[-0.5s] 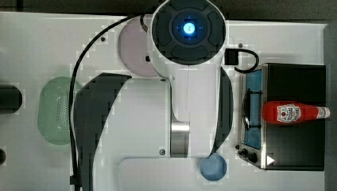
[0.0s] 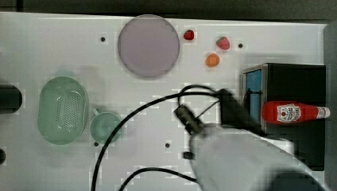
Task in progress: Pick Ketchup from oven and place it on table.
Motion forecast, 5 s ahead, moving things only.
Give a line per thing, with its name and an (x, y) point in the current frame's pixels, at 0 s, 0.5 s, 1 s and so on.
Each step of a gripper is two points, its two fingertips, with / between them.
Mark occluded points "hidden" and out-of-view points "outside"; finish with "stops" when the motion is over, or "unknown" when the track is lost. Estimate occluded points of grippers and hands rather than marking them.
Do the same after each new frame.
red ketchup bottle: (293, 112) (293, 112) (293, 112) (293, 112) (294, 118) (294, 114) (297, 110) (300, 103) (274, 71) hidden hidden
gripper: (212, 150)/(186, 118) (270, 134)/(253, 97) (288, 135)/(281, 103) (308, 134)/(305, 104) (298, 135)/(298, 109) (286, 130)/(287, 107) (291, 124)/(291, 103) (296, 122)/(293, 99) (262, 83)/(251, 59) (186, 87)/(169, 70) (179, 110)/(166, 96)

